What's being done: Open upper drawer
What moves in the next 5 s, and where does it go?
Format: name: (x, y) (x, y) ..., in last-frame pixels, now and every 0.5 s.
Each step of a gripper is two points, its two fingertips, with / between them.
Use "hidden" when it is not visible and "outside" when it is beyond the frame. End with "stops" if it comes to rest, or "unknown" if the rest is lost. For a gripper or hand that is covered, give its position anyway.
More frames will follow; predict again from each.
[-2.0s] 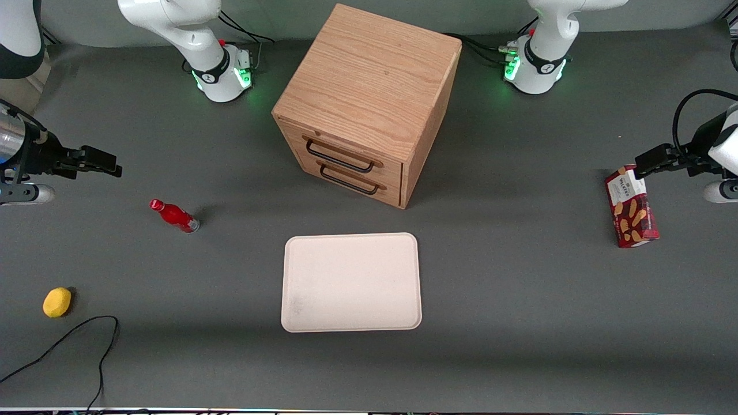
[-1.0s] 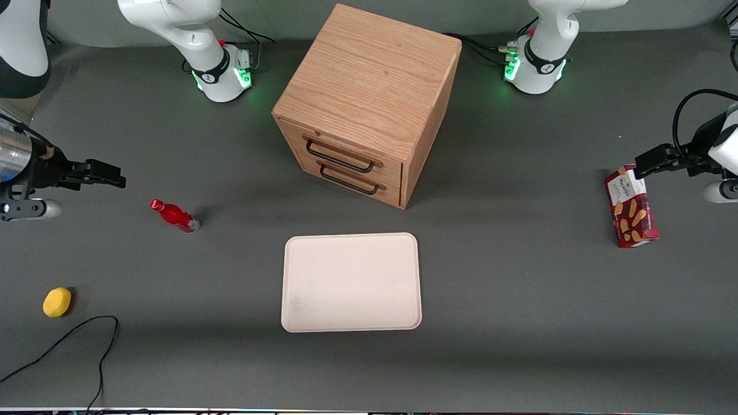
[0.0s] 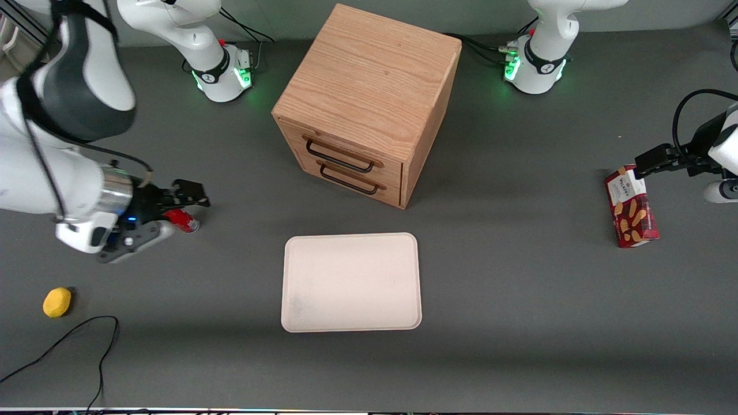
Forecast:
upper wooden drawer with black handle: (362, 110) (362, 110) (362, 110) (362, 110) (362, 110) (362, 110) (362, 110) (360, 113) (356, 122) (350, 133) (344, 148)
gripper: (172, 221)/(206, 203) (240, 227)/(268, 196) (291, 207)/(310, 171) (315, 196)/(332, 162) (322, 189)/(339, 156) (323, 188)/(340, 156) (326, 191)/(343, 159) (327, 198)/(344, 167) (321, 208)/(338, 177) (310, 222)/(328, 191) (303, 235)/(322, 205)

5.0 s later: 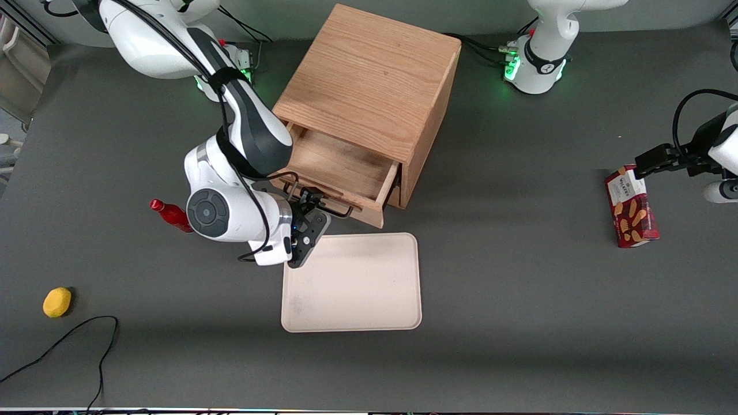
upper wooden drawer with black handle: (344, 148) (339, 156) (335, 165) (330, 173) (325, 183) (321, 191) (318, 197) (317, 199) stops
gripper: (303, 235)/(322, 205) (299, 246)/(319, 215) (287, 256)/(307, 226) (281, 262)/(302, 231) (279, 271)/(300, 241) (272, 281)/(294, 250) (270, 289)/(293, 259) (271, 294)/(293, 264) stops

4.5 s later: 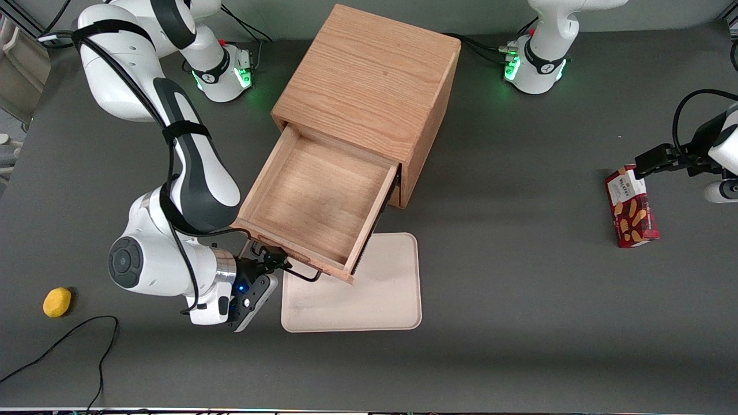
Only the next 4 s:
gripper: (266, 297)/(289, 267) (266, 295)/(288, 265) (263, 288)/(284, 257) (250, 277)/(271, 244) (184, 259)/(209, 227) (108, 216)/(141, 194) (83, 195)/(120, 192) (87, 192)/(127, 191) (82, 186)/(120, 185)

